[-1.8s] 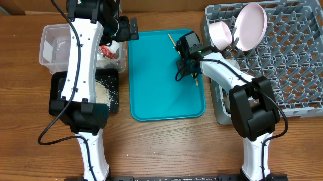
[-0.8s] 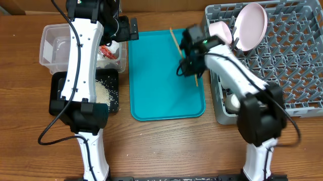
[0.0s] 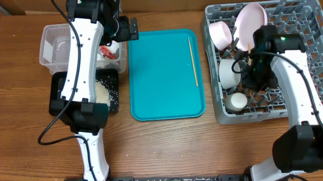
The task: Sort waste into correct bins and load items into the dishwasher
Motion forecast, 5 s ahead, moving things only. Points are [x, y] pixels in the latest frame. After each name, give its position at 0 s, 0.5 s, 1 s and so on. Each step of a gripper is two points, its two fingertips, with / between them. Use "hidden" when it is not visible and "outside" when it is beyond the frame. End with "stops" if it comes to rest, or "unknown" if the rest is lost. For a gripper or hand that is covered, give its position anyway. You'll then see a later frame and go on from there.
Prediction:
wooden chopstick: [250, 69] [250, 83] hidden [250, 83] [250, 83] hidden hidden [244, 85] stops
wooden chopstick: [193, 62] [193, 62] [193, 62] [193, 62] [190, 64] [200, 37] [231, 62] [250, 77] stops
robot's right gripper: [251, 89]/[251, 89] [258, 82]/[266, 85] [191, 55]/[205, 54] [187, 78]/[199, 75] [193, 79]/[193, 79] [206, 54]/[206, 54] [262, 59]/[262, 59] [252, 75]/[267, 77] [243, 36]/[272, 41] [262, 33]/[296, 38] [266, 43]/[303, 40]

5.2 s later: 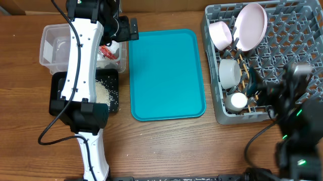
robot's left gripper: [111, 41]/[137, 36] [111, 41]/[137, 36] [111, 41]/[137, 36] [111, 41]/[137, 36] [110, 40]/[136, 36] [96, 13]/[127, 14] [81, 89]/[110, 89] [83, 107]/[110, 106] stops
robot's right gripper: [251, 68]/[283, 66] [236, 98]/[263, 97] [235, 102]/[261, 101] stops

